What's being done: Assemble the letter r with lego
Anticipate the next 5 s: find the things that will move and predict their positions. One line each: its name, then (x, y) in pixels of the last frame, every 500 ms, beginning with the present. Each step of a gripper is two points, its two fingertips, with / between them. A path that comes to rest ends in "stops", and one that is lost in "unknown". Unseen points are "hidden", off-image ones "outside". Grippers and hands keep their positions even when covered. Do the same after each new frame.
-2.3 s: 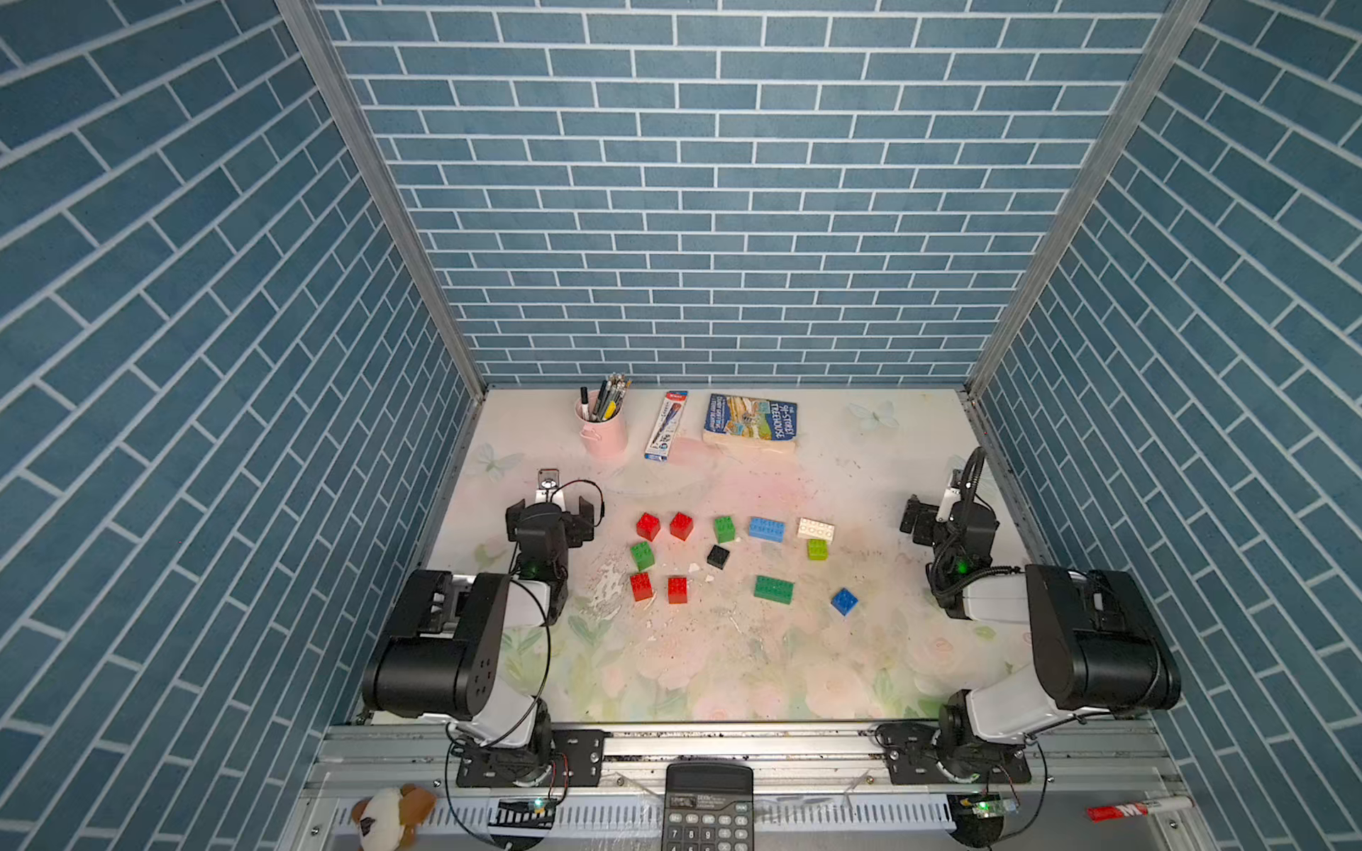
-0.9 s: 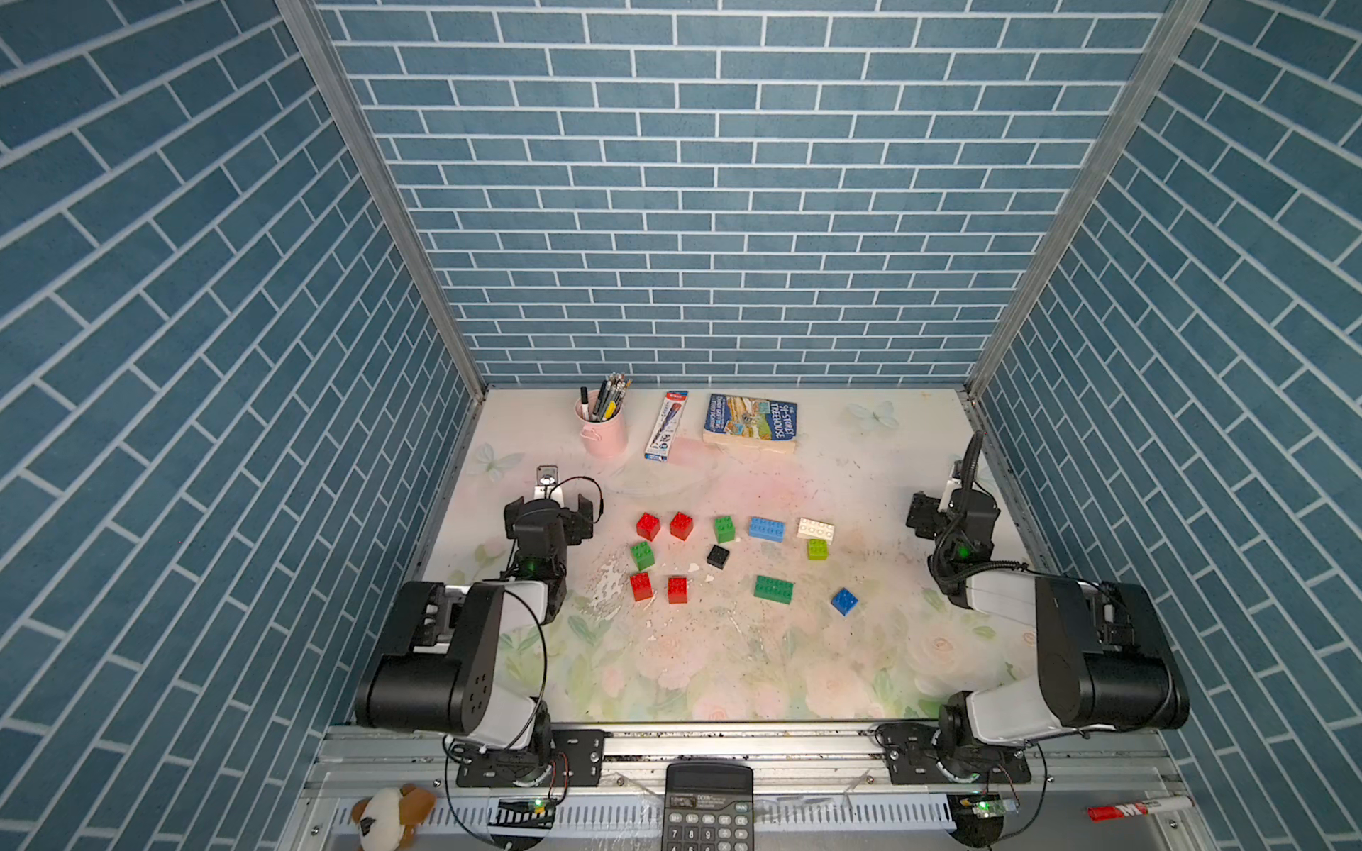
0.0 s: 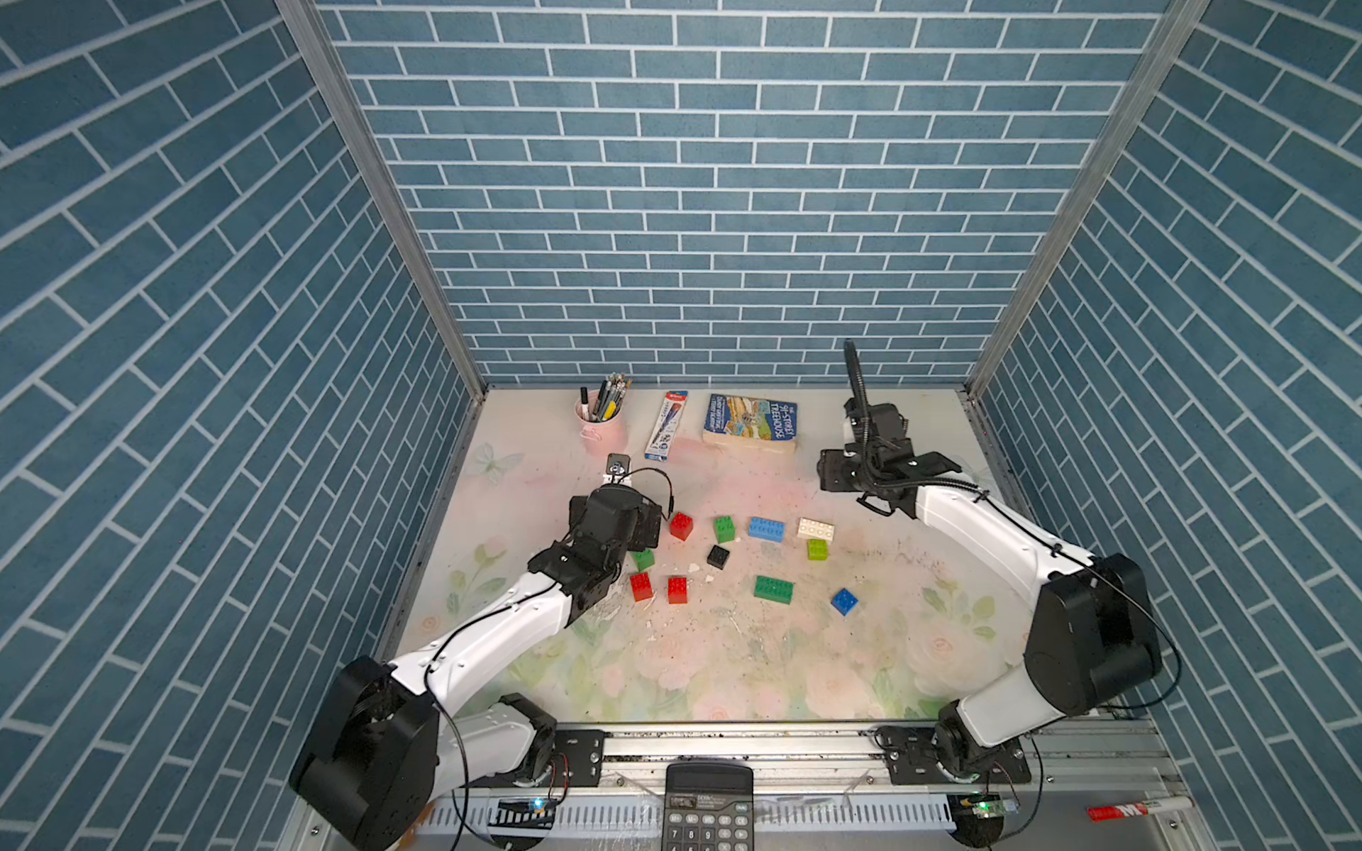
robot's left gripper: (596, 498)/(650, 504) (581, 535)/(634, 535) (559, 556)/(614, 547) (557, 564)/(612, 555) (555, 565)/(611, 556) (554, 566)/(609, 556) (554, 567)/(610, 557) (555, 567)/(610, 558) (556, 566)/(613, 558) (573, 563)/(628, 558) (576, 561)/(631, 557)
robot's right gripper: (821, 466)/(853, 467) (729, 484)/(757, 479) (682, 509)/(712, 501) (665, 520)/(697, 512) (667, 521)/(695, 508) (668, 529)/(691, 516) (675, 531)/(688, 522) (681, 524)/(695, 515) (690, 498)/(706, 491) (717, 518)/(733, 512) (718, 523)/(735, 518)

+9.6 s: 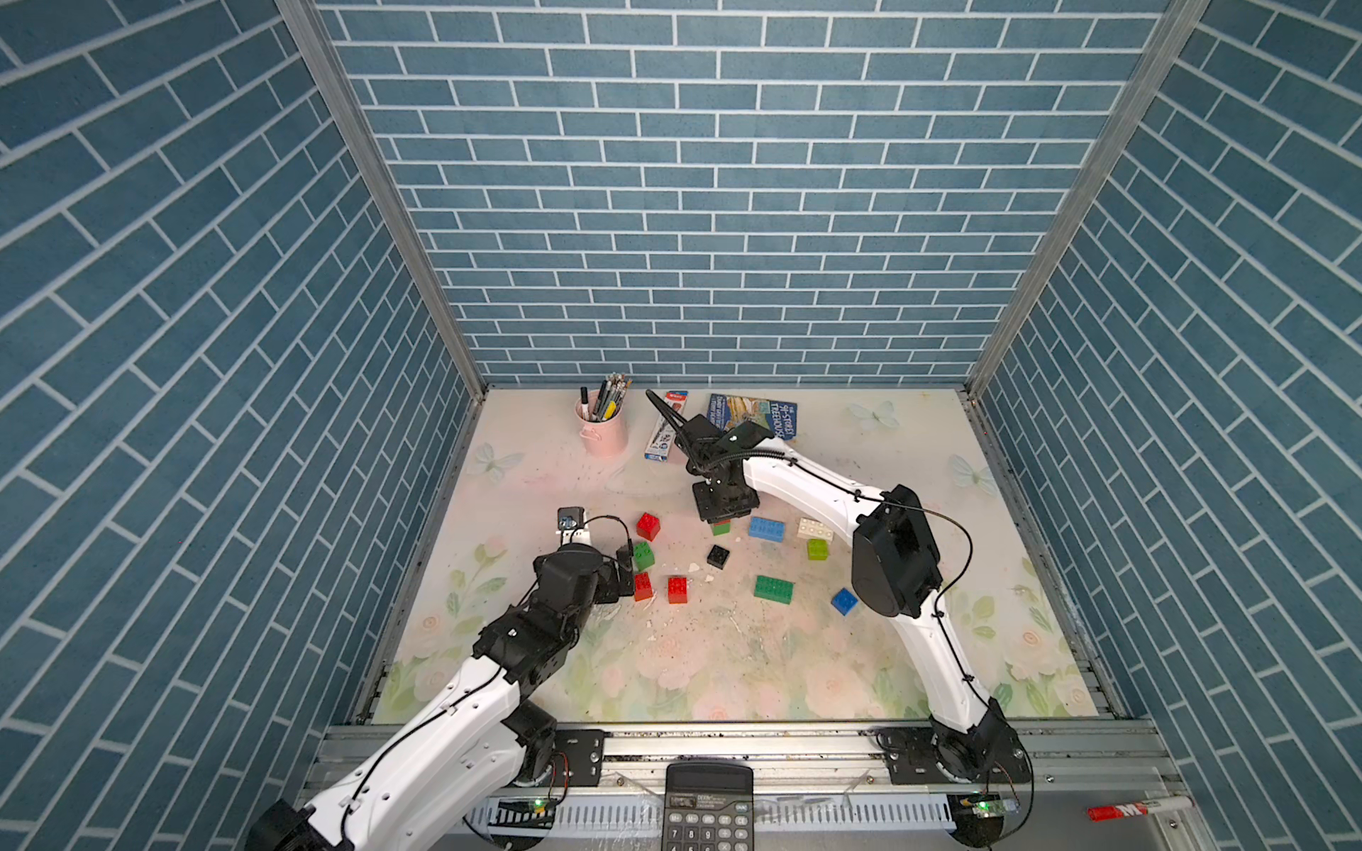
robot's left gripper: (571, 553)/(628, 550) (569, 552)/(625, 549) (563, 551)/(620, 547) (561, 552)/(619, 548) (557, 551)/(615, 545) (611, 529)/(666, 531) (680, 485)/(733, 490) (696, 496)/(747, 502) (702, 497)/(746, 504) (705, 498)/(740, 504) (709, 501)/(733, 506)
robot's right gripper: (714, 520)/(730, 517) (710, 513)/(727, 510) (709, 510)/(725, 506) (703, 514)/(738, 506) (707, 503)/(746, 495) (781, 538)/(828, 533) (823, 536)/(846, 537) (818, 526)/(870, 532) stops

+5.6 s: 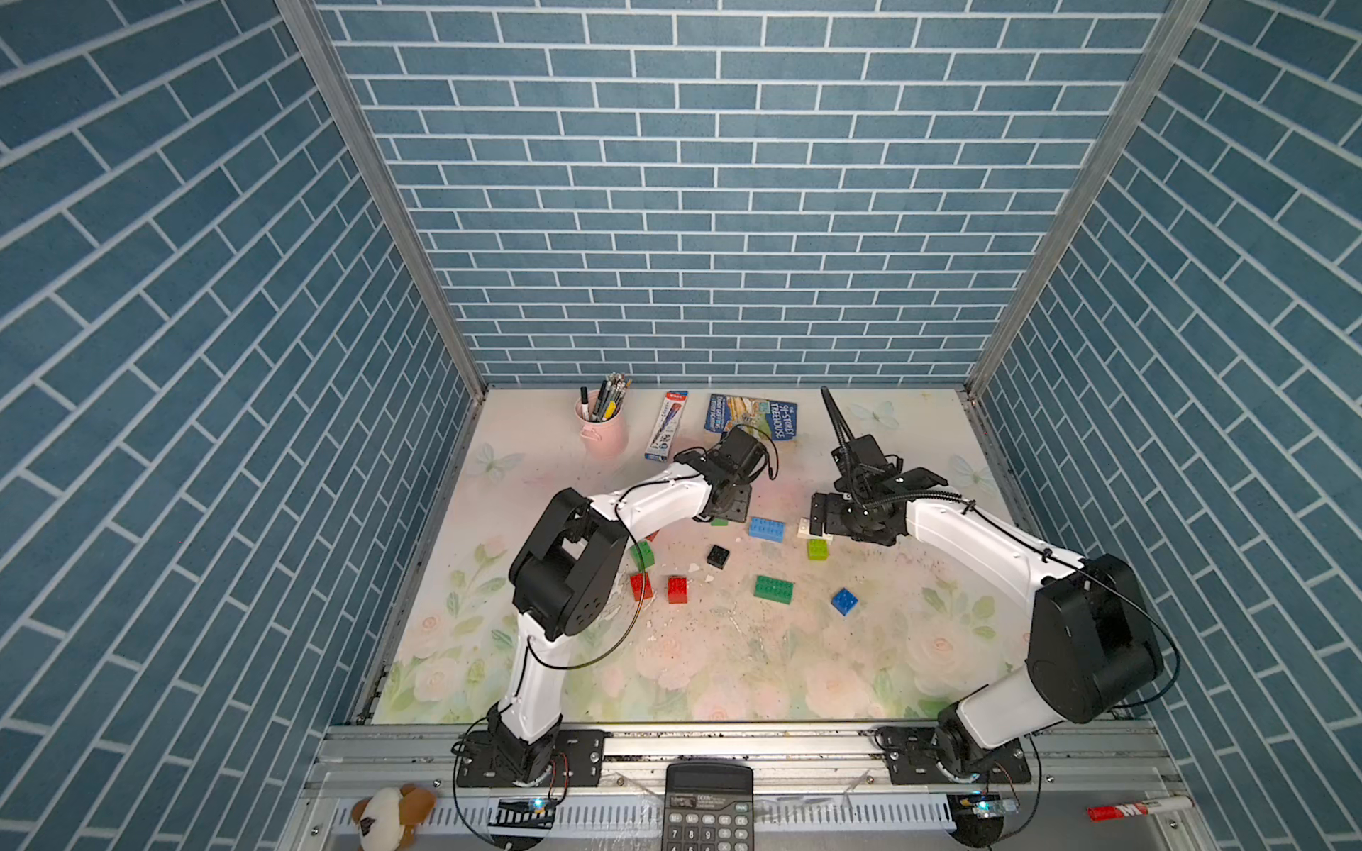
robot's left gripper: (706, 499)/(736, 505) (693, 486)/(737, 493) (636, 529)/(690, 538) (623, 534)/(678, 542) (618, 531)/(673, 538) (619, 531)/(673, 537) (617, 531)/(672, 536) (616, 531)/(671, 537) (615, 532)/(669, 537) (613, 537)/(668, 541) (604, 550)/(659, 551)
robot's right gripper: (813, 522)/(863, 529) (815, 521)/(863, 529) (790, 529)/(831, 535) (795, 519)/(840, 526) (799, 522)/(840, 531) (800, 524)/(839, 532) (796, 527)/(838, 536) (798, 529)/(834, 536) (802, 526)/(834, 532) (795, 522)/(828, 526) (786, 537)/(819, 539)

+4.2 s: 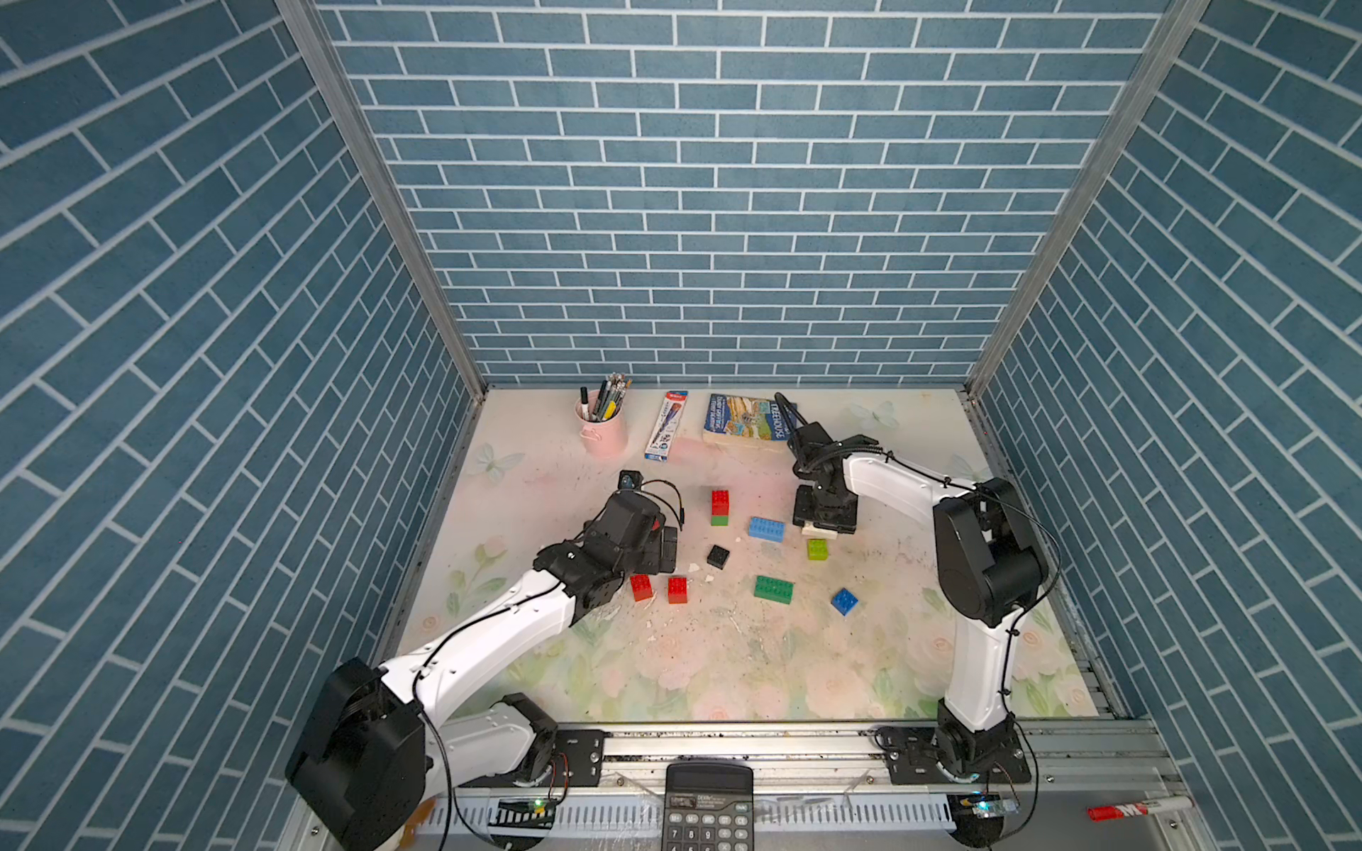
long white brick: (819, 528) (814, 533) (808, 539) (807, 540) (805, 544) (803, 545) (802, 542) (800, 523) (790, 505) (753, 495) (735, 494)
lime square brick: (817, 549) (817, 549) (817, 549) (817, 549) (817, 549) (816, 549) (815, 547) (811, 529) (802, 510) (767, 499) (750, 498)
robot's right gripper: (802, 524)/(835, 530) (788, 528)/(822, 531) (784, 536)/(818, 539) (784, 536)/(817, 539) (783, 540)/(817, 542) (784, 543)/(817, 545) (782, 541)/(815, 543) (783, 535)/(816, 538) (767, 499)/(801, 502) (725, 486)/(758, 485) (714, 489)/(747, 487)

